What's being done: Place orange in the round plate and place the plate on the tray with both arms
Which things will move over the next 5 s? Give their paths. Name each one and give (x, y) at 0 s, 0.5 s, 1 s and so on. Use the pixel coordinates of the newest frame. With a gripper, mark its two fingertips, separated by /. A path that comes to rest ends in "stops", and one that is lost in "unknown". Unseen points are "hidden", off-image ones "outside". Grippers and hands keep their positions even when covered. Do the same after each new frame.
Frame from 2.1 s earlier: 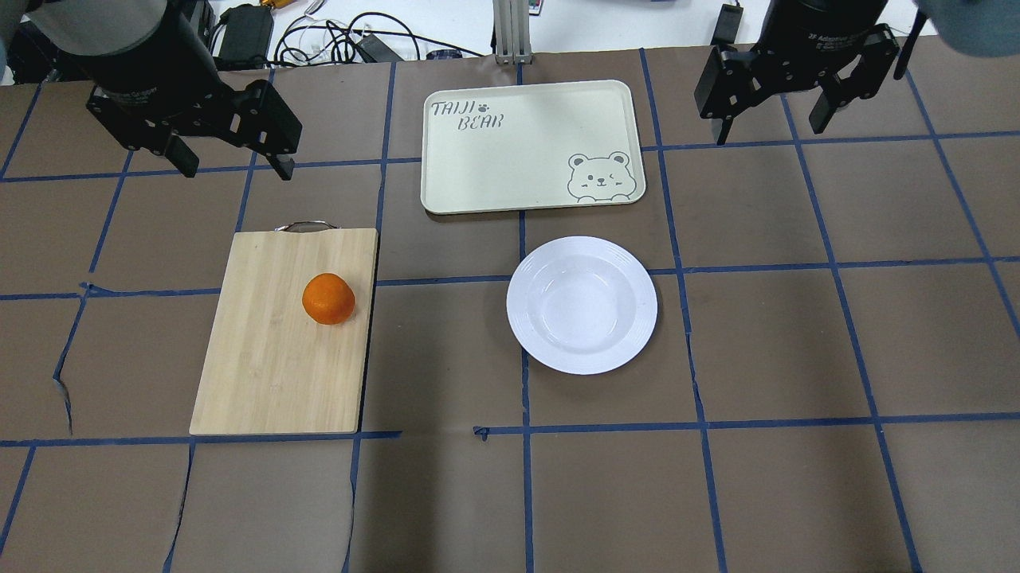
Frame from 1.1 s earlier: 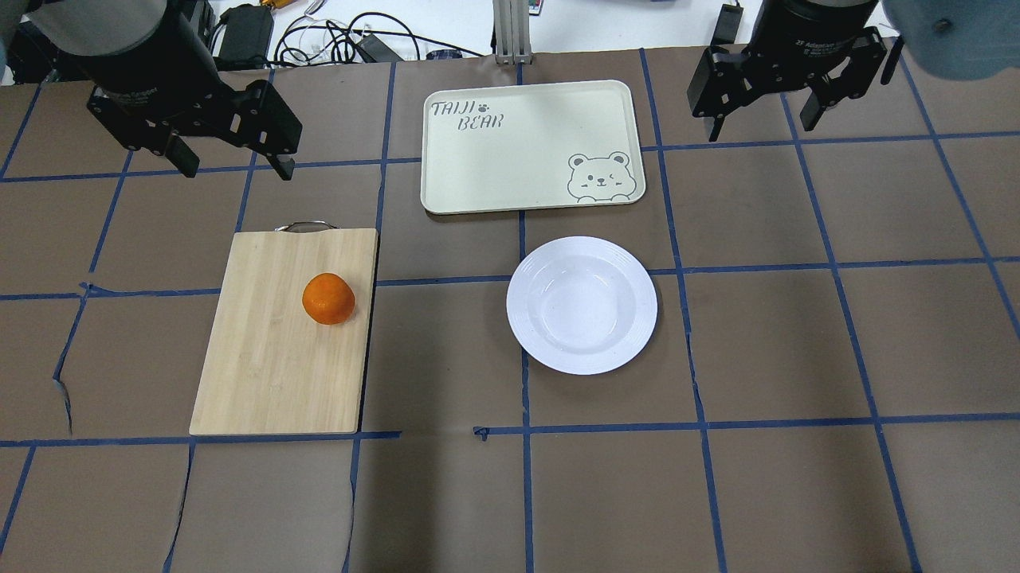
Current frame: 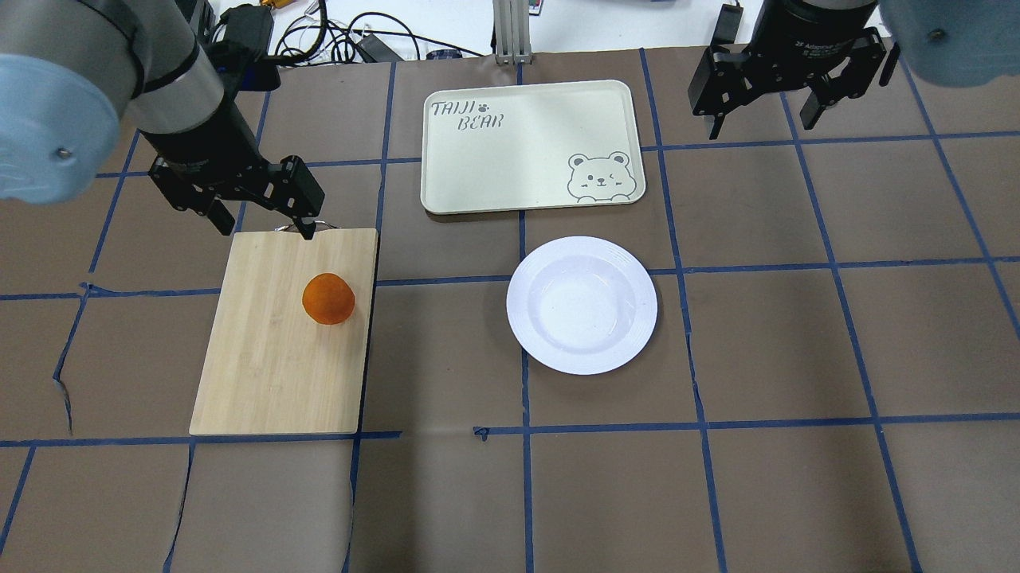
orange: (328, 299) (328, 299) (328, 299) (328, 299) (376, 287) (425, 275) (485, 278) (557, 298) (571, 297) stops
robot's left gripper: (232, 228)/(307, 231) (278, 266)/(339, 271) (288, 290)/(344, 297) (295, 297)/(349, 304) (306, 290)/(348, 294) (368, 271)/(412, 263) (485, 282)/(525, 258) (549, 309)/(586, 282) (524, 273)/(574, 241) (451, 214)/(514, 183) (323, 181)/(402, 160)

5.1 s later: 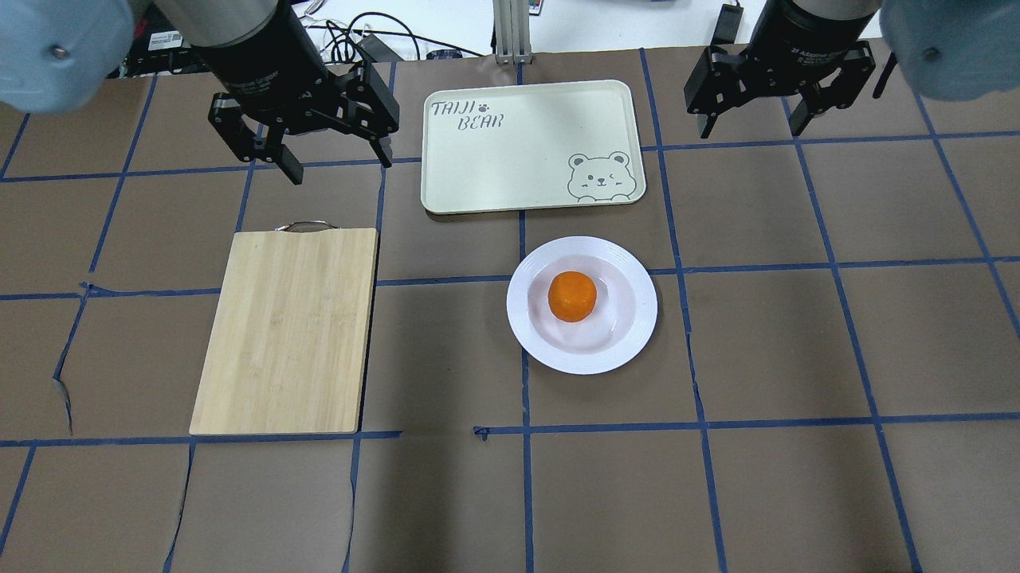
orange: (572, 296) (572, 296) (572, 296) (572, 296) (572, 296) (572, 296) (572, 296) (575, 296) (572, 285) (563, 264) (559, 216)
white round plate: (582, 306) (582, 306) (582, 306) (582, 306) (582, 306) (582, 306) (582, 306) (585, 307) (586, 297) (586, 279) (583, 232)
robot's left gripper: (303, 177)/(384, 160) (259, 162)/(346, 161) (253, 160)/(341, 161) stops
robot's right gripper: (703, 132)/(785, 130) (657, 179)/(724, 186) (627, 234)/(683, 245) (617, 258)/(669, 267) (617, 273)/(665, 282) (617, 289)/(659, 297) (612, 294)/(652, 304) (620, 308)/(641, 314) (621, 304)/(639, 309) (627, 276)/(632, 278) (625, 244)/(629, 246)

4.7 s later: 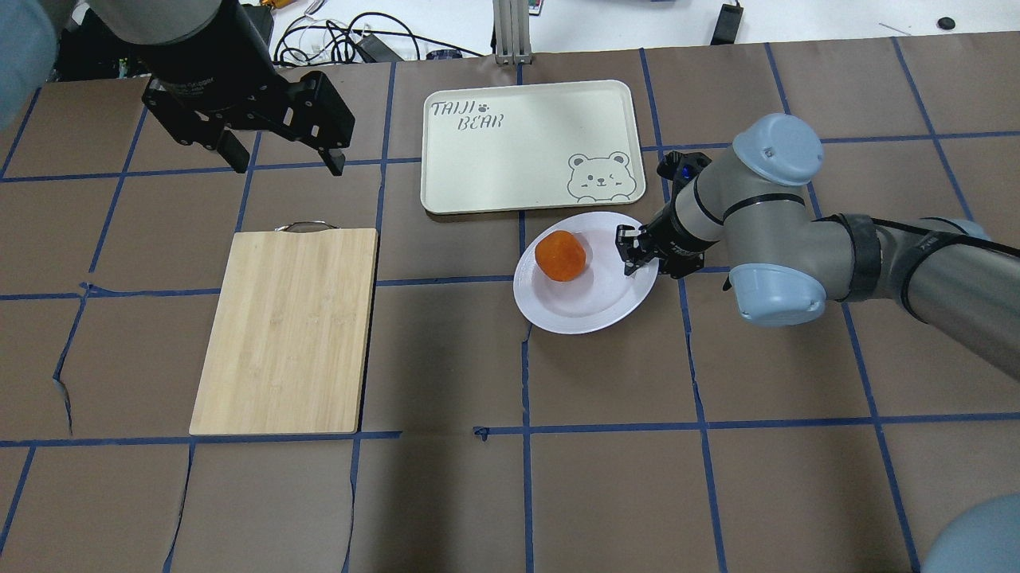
orange: (559, 256) (559, 191) (558, 125) (552, 100) (542, 111) (533, 124) stops
white round plate: (586, 272) (581, 208) (575, 144) (565, 118) (552, 128) (543, 138) (536, 143) stops
robot's right gripper: (627, 267)/(632, 268) (624, 219)/(628, 221) (620, 142)/(623, 144) (605, 116)/(609, 118) (590, 128)/(593, 129) (583, 140)/(587, 142) (580, 113)/(610, 129) (628, 71)/(677, 93) (699, 88)/(774, 96) (724, 141)/(811, 133) (725, 145)/(810, 134)

